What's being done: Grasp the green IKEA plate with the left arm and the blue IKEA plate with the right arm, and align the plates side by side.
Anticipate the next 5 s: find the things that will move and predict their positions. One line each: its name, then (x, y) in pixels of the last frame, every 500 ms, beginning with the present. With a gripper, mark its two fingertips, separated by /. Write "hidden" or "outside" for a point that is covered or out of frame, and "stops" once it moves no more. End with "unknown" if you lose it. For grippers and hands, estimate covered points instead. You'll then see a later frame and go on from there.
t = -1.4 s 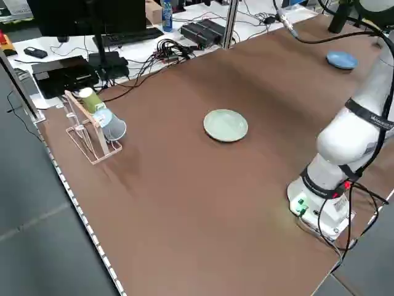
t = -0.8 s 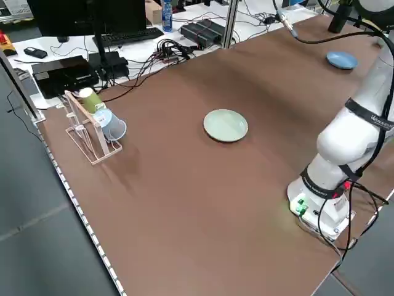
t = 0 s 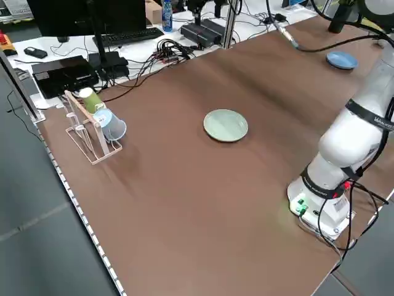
blue plate: (342, 60) (342, 60) (342, 60) (342, 60) (342, 60) (342, 60) (341, 60) (338, 61) (335, 62) (329, 64) (323, 66)
left gripper: (198, 22)/(218, 16) (199, 54)/(219, 47) (201, 86)/(219, 77) (200, 105)/(217, 96) (196, 116)/(213, 107) (194, 126)/(210, 116) (198, 129)/(213, 120) (200, 132)/(215, 123) (201, 134)/(215, 125) (204, 137)/(218, 128) (207, 141)/(222, 131)
right gripper: outside outside (356, 27)/(364, 25) (355, 33)/(362, 31) (353, 44)/(360, 41) (352, 52)/(357, 50) (349, 55)/(354, 53) (346, 57)/(351, 55) (342, 57)/(346, 56) (335, 59)/(339, 58) (329, 60)/(332, 59)

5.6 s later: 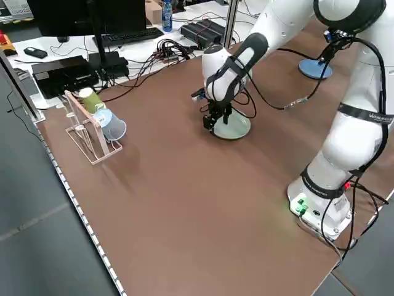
green plate: (229, 123) (232, 120) (237, 118) (241, 116) (243, 115) (246, 114) (251, 111) (253, 109) stops
blue plate: (315, 68) (309, 72) (305, 75) (302, 76) (299, 77) (295, 79) (291, 80) (288, 81) (285, 81) (282, 81) (280, 82)
left gripper: (212, 134)/(225, 124) (214, 130)/(226, 119) (216, 126)/(228, 116) (221, 125)/(232, 114) (225, 126)/(236, 115) (229, 126)/(240, 115) (234, 122)/(244, 112) (239, 121)/(247, 111) (242, 122)/(249, 112) (245, 122)/(251, 112) (245, 120)/(250, 110)
right gripper: (320, 63)/(324, 64) (315, 66)/(319, 66) (312, 68)/(316, 69) (310, 70)/(314, 70) (308, 72)/(311, 72) (305, 74)/(309, 75) (302, 76)/(306, 77) (300, 78)/(303, 79) (297, 78)/(301, 80) (295, 79)/(299, 81) (293, 80)/(297, 82)

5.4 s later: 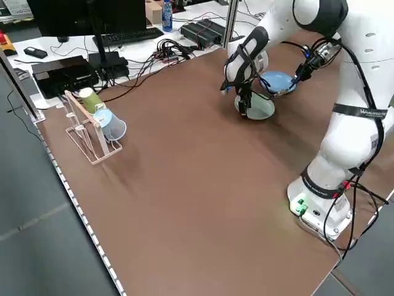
green plate: (254, 105) (256, 105) (257, 103) (257, 101) (254, 99) (251, 98) (247, 97) (247, 96) stops
left gripper: (244, 118)/(249, 109) (248, 118)/(250, 108) (250, 117)/(252, 107) (252, 116)/(252, 106) (248, 114)/(249, 104) (243, 111)/(244, 102) (237, 109)/(239, 100) (235, 107)/(238, 98) (233, 105)/(236, 97) (229, 104)/(233, 96) (225, 102)/(229, 95)
right gripper: (292, 81)/(295, 83) (290, 81)/(293, 83) (290, 81)/(292, 83) (289, 81)/(292, 84) (289, 81)/(291, 84) (288, 81)/(291, 84) (288, 81)/(291, 84) (286, 75)/(290, 77) (286, 69)/(290, 71) (293, 61)/(298, 63) (300, 54)/(306, 55)

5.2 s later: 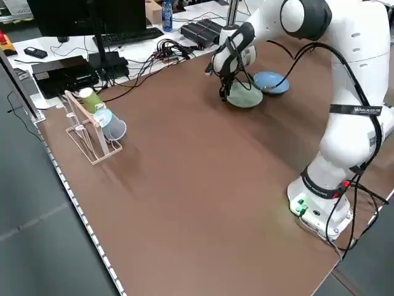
left gripper: (224, 102)/(228, 95) (225, 101)/(228, 94) (225, 100)/(229, 93) (225, 99)/(229, 92) (224, 97)/(228, 90) (223, 95)/(227, 89) (221, 91)/(226, 84) (219, 86)/(225, 79) (218, 82)/(225, 74) (219, 64)/(229, 57) (222, 43)/(234, 37)

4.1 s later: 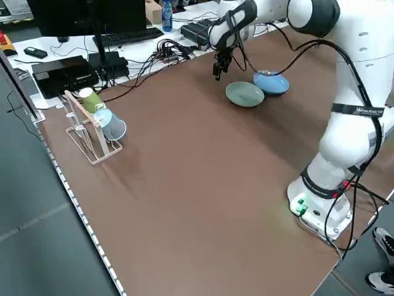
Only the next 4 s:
left gripper: (217, 81)/(225, 73) (220, 60)/(230, 53) (223, 39)/(235, 33) (224, 27)/(239, 22) (221, 31)/(238, 26) (212, 38)/(232, 32) (209, 34)/(229, 27) (208, 26)/(227, 19) (205, 24)/(225, 17)

